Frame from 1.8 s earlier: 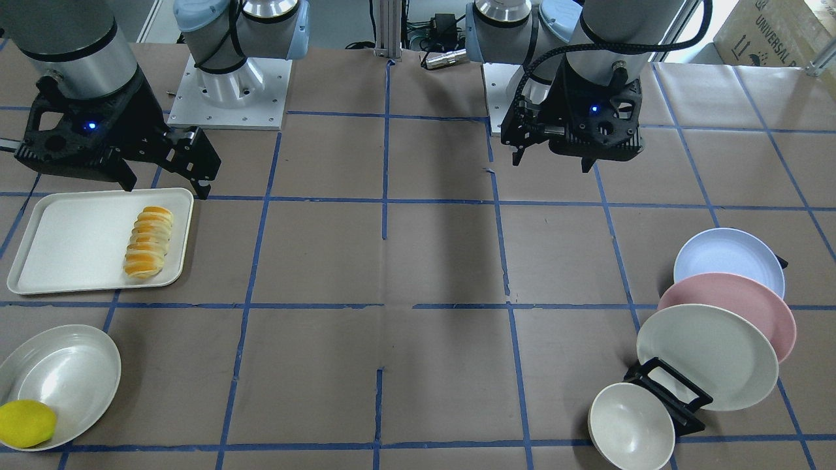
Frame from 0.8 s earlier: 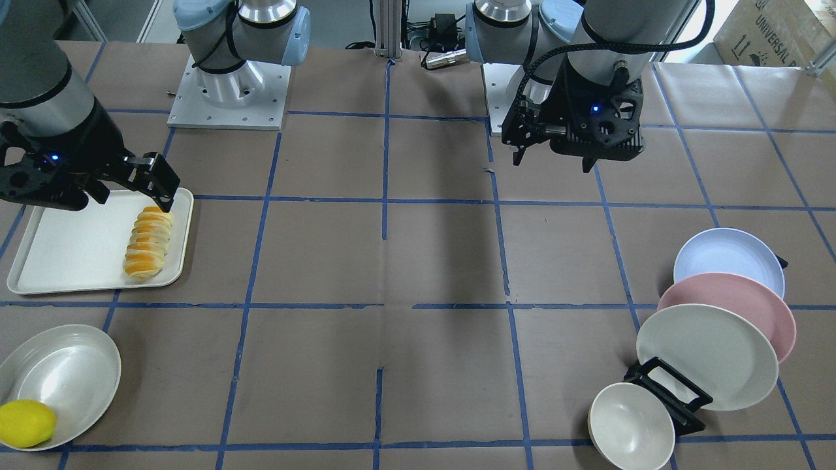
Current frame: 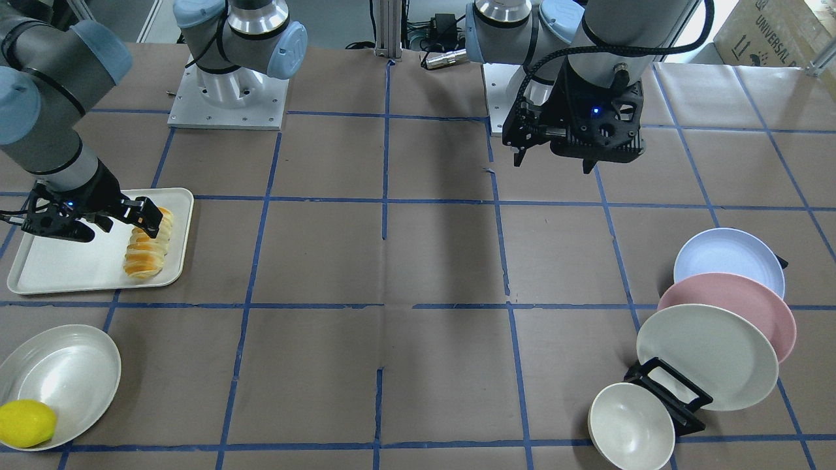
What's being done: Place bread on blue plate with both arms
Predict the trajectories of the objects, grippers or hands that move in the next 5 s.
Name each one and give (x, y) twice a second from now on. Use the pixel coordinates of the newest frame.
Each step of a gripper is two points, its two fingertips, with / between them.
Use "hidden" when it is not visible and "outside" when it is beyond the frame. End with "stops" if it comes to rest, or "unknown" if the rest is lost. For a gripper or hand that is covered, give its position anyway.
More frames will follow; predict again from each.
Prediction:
striped golden bread roll: (149, 243) (149, 243) (149, 243) (149, 243) (149, 243) (149, 243) (137, 244) (119, 246) (102, 247) (85, 225) (67, 189)
light blue plate: (729, 268) (729, 268) (729, 268) (729, 268) (729, 268) (729, 268) (731, 262) (733, 255) (736, 247) (691, 233) (619, 215)
robot's left gripper: (583, 168)/(520, 161) (628, 183)/(566, 173) (737, 211)/(679, 196) (816, 232)/(771, 213) (822, 276)/(787, 257) (794, 304)/(763, 285) (776, 302)/(756, 289) (766, 296)/(764, 295) (775, 280)/(773, 279) (791, 236)/(789, 234) (741, 205)/(737, 202)
robot's right gripper: (156, 234)/(113, 229) (168, 240)/(129, 235) (173, 240)/(134, 240) (172, 237)/(132, 241) (167, 236)/(127, 240) (166, 236)/(128, 240) (171, 235)/(135, 238) (155, 237)/(146, 238) (130, 238)/(122, 239) (80, 217)/(71, 217) (56, 160)/(45, 161)

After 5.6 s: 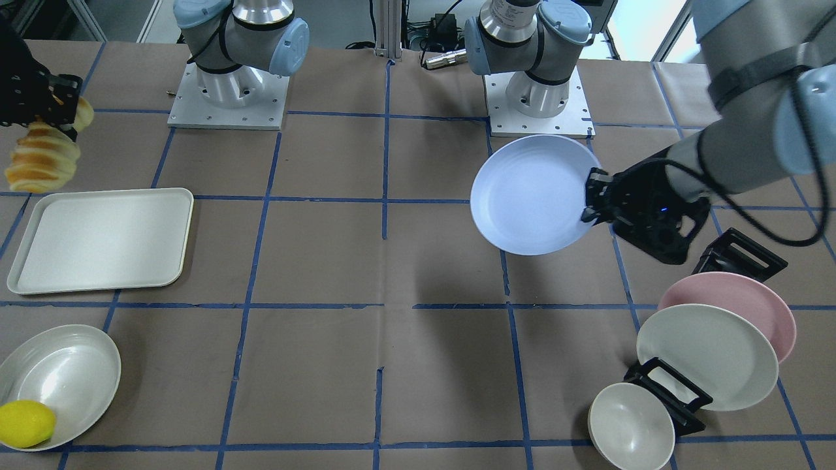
striped golden bread roll: (47, 148) (77, 162) (108, 177) (144, 195) (200, 225) (260, 268) (318, 312) (354, 329) (360, 326) (366, 323) (372, 320)
light blue plate: (536, 195) (478, 234) (420, 274) (374, 306) stops
robot's left gripper: (590, 219)/(587, 217) (494, 257)/(491, 255) (433, 303)/(430, 302) (420, 326)/(415, 324) (469, 324)/(435, 309) (560, 276)/(498, 257) (582, 236)/(520, 219) (591, 204)/(530, 191) (600, 190)/(537, 183) (580, 187)/(519, 177) (583, 198)/(521, 189)
robot's right gripper: (73, 141)/(62, 141) (139, 167)/(128, 167) (151, 176)/(140, 176) (159, 179)/(148, 179) (201, 202)/(190, 202) (282, 242)/(273, 241) (328, 292)/(319, 291) (370, 309)/(362, 309) (374, 305)/(367, 304) (376, 298)/(369, 297) (387, 297)/(359, 295)

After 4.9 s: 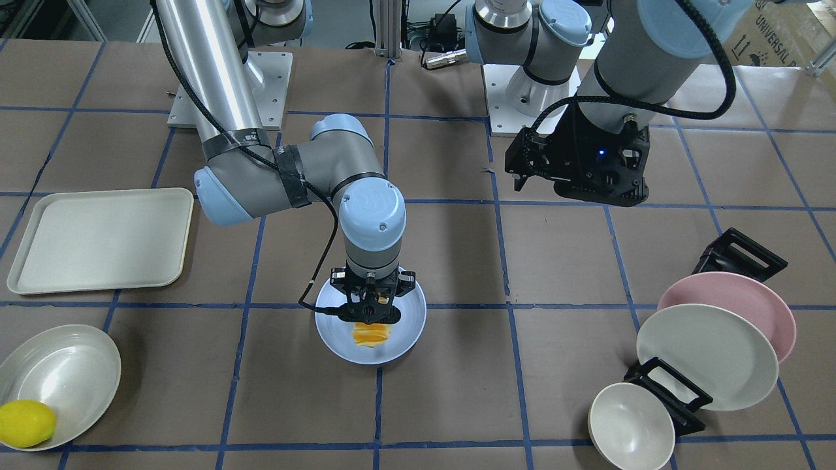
robot's right gripper: (381, 297)/(365, 296) (396, 296)/(348, 293) (390, 300)/(340, 297) (357, 313)/(299, 308) (280, 315)/(212, 307) (187, 239)/(115, 220) (160, 216)/(89, 197) (227, 193)/(155, 181) (226, 198)/(154, 186) (215, 200)/(143, 185) (215, 199)/(144, 184)

